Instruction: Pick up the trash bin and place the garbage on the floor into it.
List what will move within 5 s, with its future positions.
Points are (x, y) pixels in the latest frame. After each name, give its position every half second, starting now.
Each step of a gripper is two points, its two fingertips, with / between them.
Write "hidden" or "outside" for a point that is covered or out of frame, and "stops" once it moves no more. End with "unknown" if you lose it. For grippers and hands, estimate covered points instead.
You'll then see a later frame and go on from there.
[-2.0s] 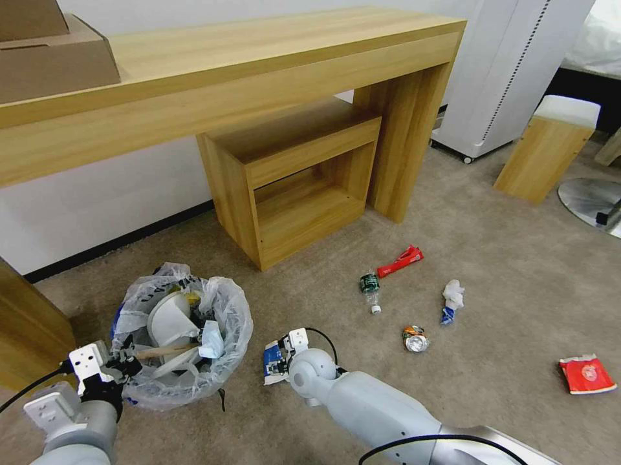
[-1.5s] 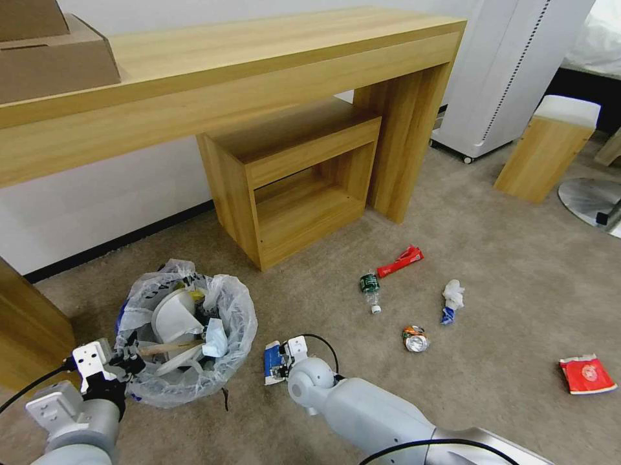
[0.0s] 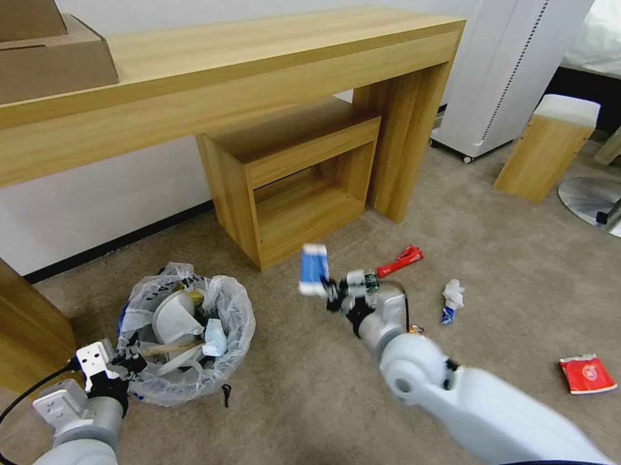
trash bin with plastic liner: (186, 335) (186, 334) (186, 332) (186, 331) (188, 332) (187, 332) (185, 334) (190, 333) (200, 338) stops
blue paper cup: (314, 269) (267, 290) (219, 310) (183, 327) (187, 325) (189, 326) (185, 327) (190, 327) (200, 332) stops
crushed orange can: (415, 339) (415, 339) (415, 339) (415, 339) (415, 339) (415, 339) hidden (415, 339) (414, 339) (394, 331) (370, 324)
green-label plastic bottle: (371, 292) (371, 292) (371, 292) (371, 292) (371, 292) (371, 292) (371, 292) (371, 292) (369, 292) (348, 288) (322, 284)
robot's left gripper: (137, 336)/(137, 336) (139, 332)/(139, 332) (136, 334)/(136, 334) (137, 334)/(137, 334) (139, 334)/(140, 334) (139, 334)/(139, 334) (134, 336)/(135, 336) (140, 336)/(140, 336) (150, 338)/(150, 338) stops
robot's right gripper: (324, 284)/(324, 284) (242, 287)/(242, 287) (199, 314)/(199, 315) (196, 331)/(196, 331) (207, 321)/(188, 331) (209, 287)/(160, 310) (270, 210)/(227, 217) (379, 181)/(339, 178) (473, 207)/(426, 201) (496, 226)/(446, 219) (497, 233)/(447, 225)

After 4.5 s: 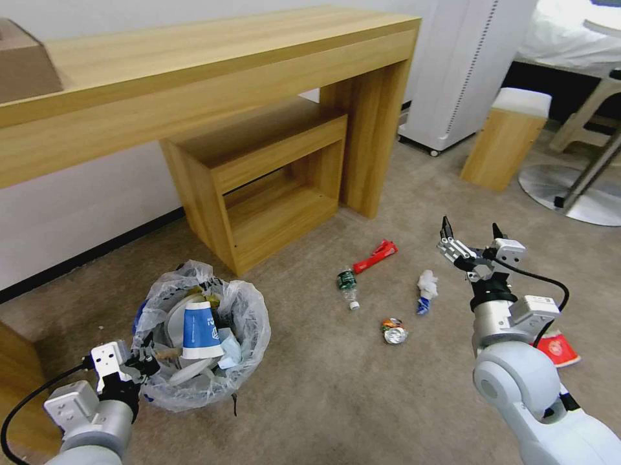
crushed orange can: (394, 331) (370, 324) (369, 324) (362, 322) (355, 320) (349, 320) (347, 322) (350, 335) (351, 347) (351, 355) (352, 364)
green-label plastic bottle: (348, 288) (322, 284) (321, 284) (314, 284) (307, 284) (300, 284) (298, 286) (298, 297) (298, 307) (297, 313) (297, 321)
robot's left gripper: (152, 336)/(152, 336) (150, 335)/(150, 334) (148, 334)/(148, 334) (152, 333)/(152, 333) (154, 334)/(154, 334) (150, 332)/(150, 332) (147, 335)/(147, 335) (145, 336)/(145, 336) (143, 336)/(143, 336) (155, 349)/(155, 349) (157, 344)/(157, 344)
robot's right gripper: (496, 226)/(446, 219) (497, 233)/(447, 225) (505, 239)/(455, 230) (510, 249)/(459, 238) (514, 249)/(462, 238) (514, 248)/(462, 237) (510, 249)/(458, 238) (509, 251)/(457, 241) (505, 251)/(454, 241) (503, 248)/(453, 239) (500, 247)/(449, 238)

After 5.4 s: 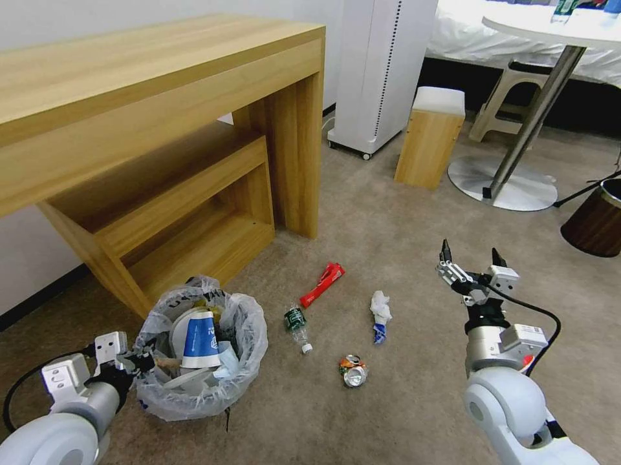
robot's right gripper: (495, 250)/(446, 241) (495, 249)/(446, 240) (484, 257)/(437, 248) (435, 300)/(397, 288) (401, 346)/(365, 344) (389, 360)/(355, 364) (375, 366)/(343, 373) (375, 371)/(345, 378) (370, 372)/(348, 377) (367, 373)/(357, 375) (367, 374)/(360, 375)

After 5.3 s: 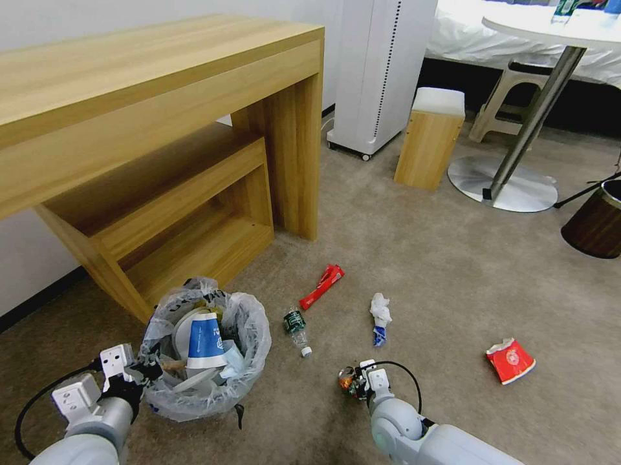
crushed orange can: (352, 380) (351, 381) (352, 381) (354, 380) (344, 340) (306, 269) (237, 303) (194, 333) (198, 350) (205, 353) (208, 352)
robot's right gripper: (372, 370)/(354, 375) (379, 372)/(353, 379) (377, 373)/(355, 379) (368, 376)/(361, 378) (366, 356)/(361, 357) (300, 244)/(298, 245) (242, 302)/(240, 303) (210, 327)/(208, 328) (215, 346)/(212, 348) (229, 327)/(202, 342) (228, 316)/(185, 342)

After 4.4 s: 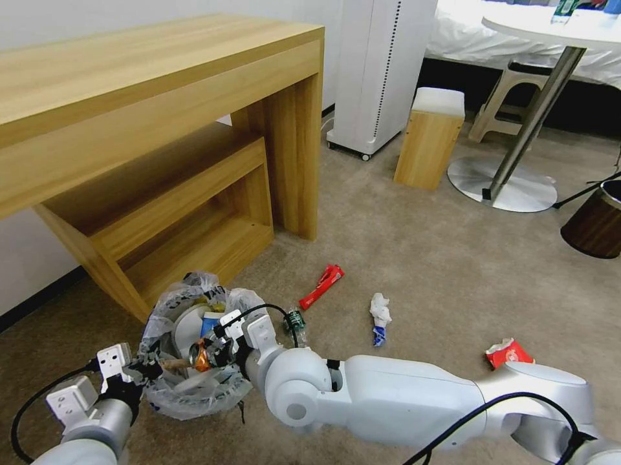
green-label plastic bottle: (296, 329) (296, 329) (296, 329) (296, 329) (296, 329) (296, 329) (296, 329) (296, 329) (296, 329) (297, 345) (297, 348)
robot's right gripper: (226, 330)/(205, 341) (227, 319)/(184, 343) (247, 279)/(206, 301) (314, 237)/(274, 246) (372, 236)/(334, 238) (395, 249)/(356, 249) (373, 286)/(338, 285) (369, 279)/(333, 280) (365, 283)/(330, 285) (360, 285)/(325, 287) (338, 314)/(305, 318)

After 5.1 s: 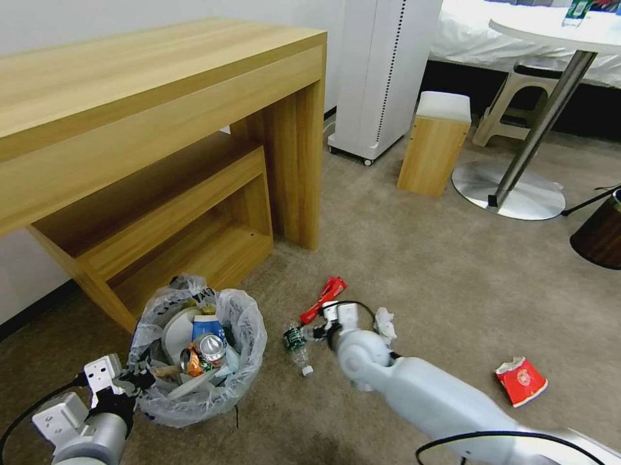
trash bin with plastic liner: (198, 352) (199, 349) (204, 347) stops
blue paper cup: (209, 342) (211, 340) (215, 338) stops
crushed orange can: (204, 355) (205, 352) (210, 350) (213, 347) (215, 346) (214, 346) (213, 345) (211, 345) (202, 360) (204, 357) (205, 354)
green-label plastic bottle: (297, 348) (297, 348) (298, 347) (302, 344) (305, 343) (286, 334) (252, 320) (219, 305) (194, 327) (198, 332) (203, 332)
robot's left gripper: (149, 353)/(149, 353) (152, 349)/(152, 349) (156, 347)/(157, 347) stops
robot's right gripper: (333, 320)/(300, 325) (320, 342)/(288, 351) (324, 346)/(294, 357) (320, 348)/(298, 356) (314, 349)/(306, 352) (329, 315)/(326, 316) (283, 253)/(281, 254) (233, 309)/(231, 311) (207, 340)/(206, 341) (218, 341)/(210, 347) (228, 324)/(199, 347)

